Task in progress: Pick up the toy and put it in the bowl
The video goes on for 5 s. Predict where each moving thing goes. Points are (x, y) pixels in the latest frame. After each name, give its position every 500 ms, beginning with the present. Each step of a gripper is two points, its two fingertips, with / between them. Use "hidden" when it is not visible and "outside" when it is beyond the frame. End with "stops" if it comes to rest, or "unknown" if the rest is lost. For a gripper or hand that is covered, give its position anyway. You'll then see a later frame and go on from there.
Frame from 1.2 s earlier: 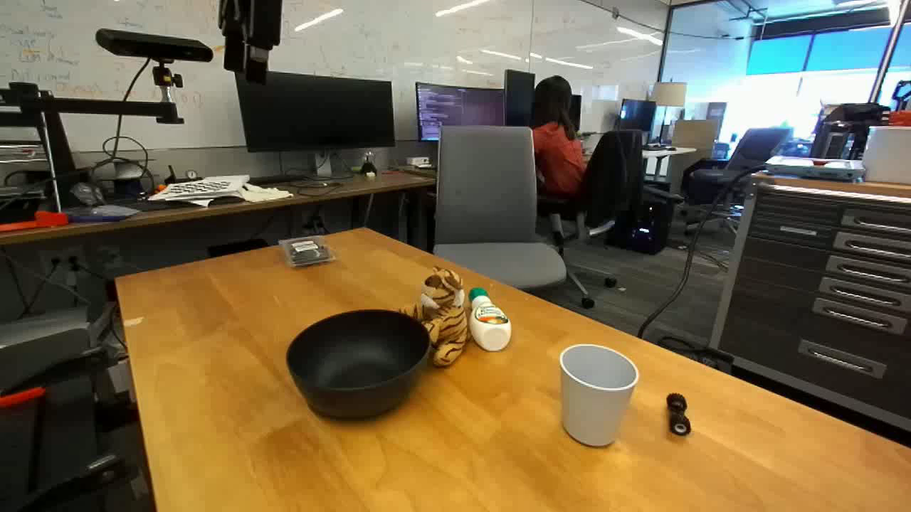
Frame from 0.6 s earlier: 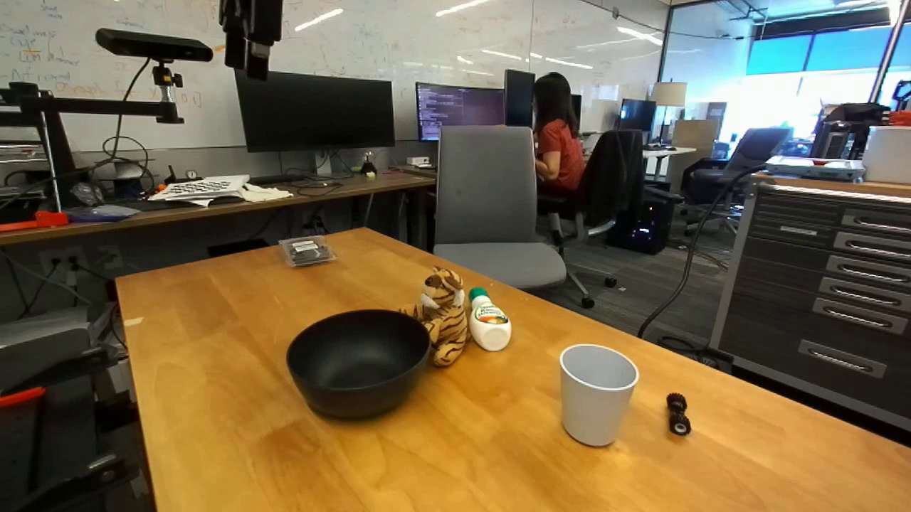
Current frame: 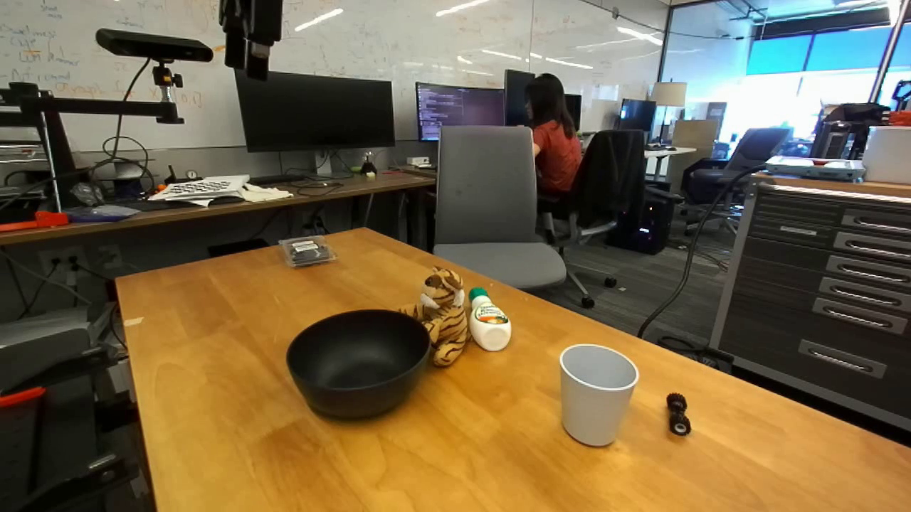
gripper: (256, 78)/(236, 69) (261, 82)/(241, 72) (322, 98)/(304, 89) (373, 136)/(357, 130) (412, 171)/(394, 163) (434, 203)/(415, 192) (439, 234)/(420, 220) (436, 265)/(417, 248) (437, 290)/(418, 272) (435, 299)/(419, 283) (428, 298)/(423, 292)

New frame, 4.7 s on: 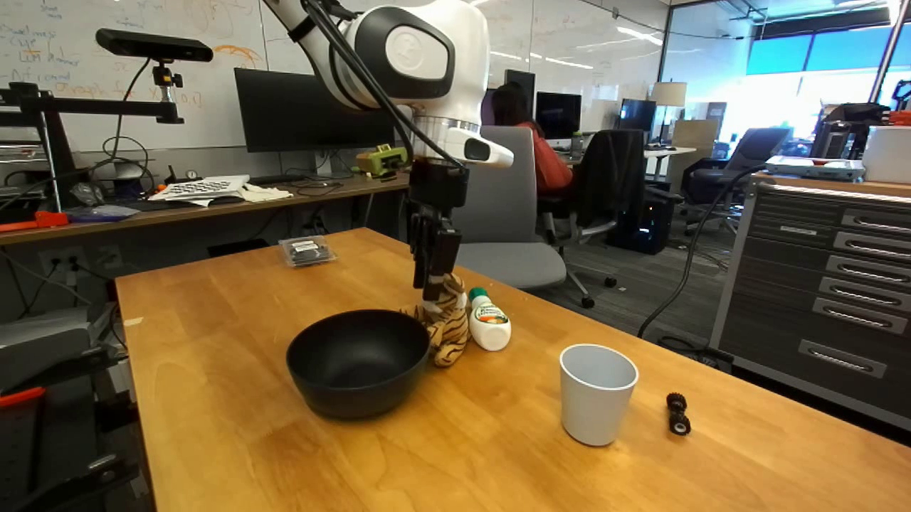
plush tiger toy: (440, 320) (444, 295) (449, 269) (447, 240) (415, 197) (383, 182) (368, 227) (369, 288) (362, 335) stops
gripper: (431, 300)/(421, 289) (428, 295)/(425, 292) (435, 277)/(432, 274) (435, 214)/(432, 213) (400, 166)/(397, 165) (366, 148)/(363, 147) (349, 196)/(346, 195) (348, 258)/(345, 256) (345, 310)/(342, 307) (364, 308)/(350, 292) (375, 233)/(356, 216)

